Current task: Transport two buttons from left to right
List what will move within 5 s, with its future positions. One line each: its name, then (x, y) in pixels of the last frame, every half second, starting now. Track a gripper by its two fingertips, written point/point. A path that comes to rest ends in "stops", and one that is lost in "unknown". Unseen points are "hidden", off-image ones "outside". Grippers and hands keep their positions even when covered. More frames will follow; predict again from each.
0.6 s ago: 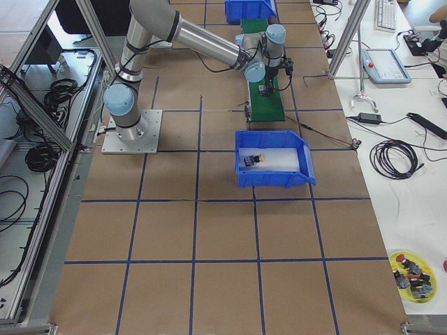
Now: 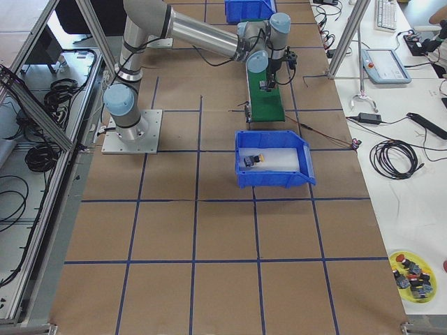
red-capped push button: (267, 85) (273, 105) (280, 124) (284, 137) (288, 151) (284, 156) (282, 157) stops
robot's right gripper: (268, 86)/(268, 92) (277, 88)/(278, 95) (281, 124)/(283, 132) (284, 152)/(286, 161) (289, 152)/(291, 159) (285, 154)/(288, 162) (282, 155)/(284, 163) (280, 151)/(285, 167) (284, 143)/(290, 160) (282, 110)/(288, 127) (275, 68)/(277, 83)

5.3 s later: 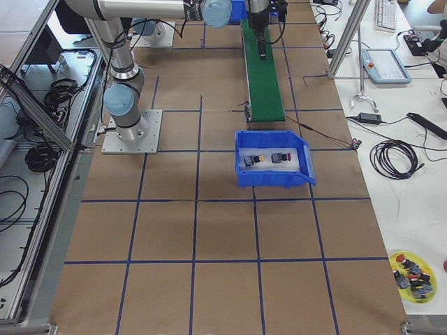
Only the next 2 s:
robot's right gripper: (263, 47)/(264, 61) (245, 41)/(246, 55) (241, 40)/(241, 54) stops

